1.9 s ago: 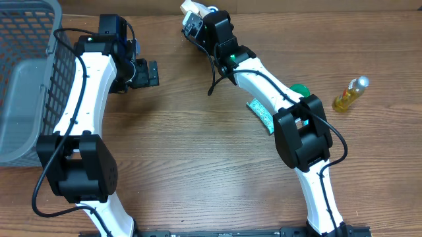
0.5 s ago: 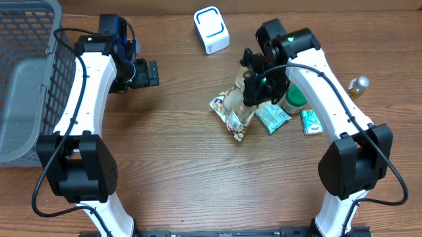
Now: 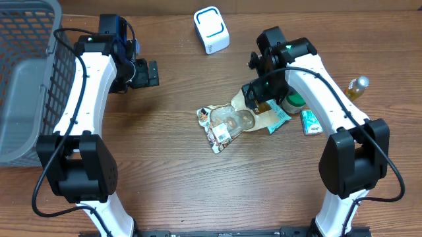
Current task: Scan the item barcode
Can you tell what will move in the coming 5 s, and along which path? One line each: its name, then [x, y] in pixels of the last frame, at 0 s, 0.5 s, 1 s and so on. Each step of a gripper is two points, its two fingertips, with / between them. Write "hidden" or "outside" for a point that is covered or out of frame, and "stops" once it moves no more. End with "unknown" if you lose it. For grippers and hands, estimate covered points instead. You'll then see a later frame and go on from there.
robot's right gripper: [249, 105]/[277, 95] [248, 94]/[278, 89] [248, 94]/[278, 89] [248, 94]/[278, 89] [248, 94]/[278, 89] [248, 93]/[278, 88] [265, 71]/[303, 64] [274, 112]/[310, 102] [279, 138]/[311, 128] [289, 135]/[322, 124] [285, 138]/[317, 130]

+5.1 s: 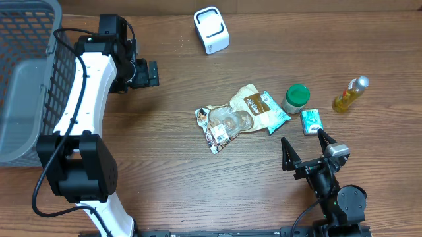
robot's left gripper: [125, 88]/[156, 82] [125, 88]/[156, 82] [125, 87]/[156, 81] [112, 87]/[147, 81] [126, 128]/[156, 124] [128, 142]/[157, 140] [126, 148]/[156, 145] [119, 146]/[151, 143] [112, 140]/[146, 138] stops

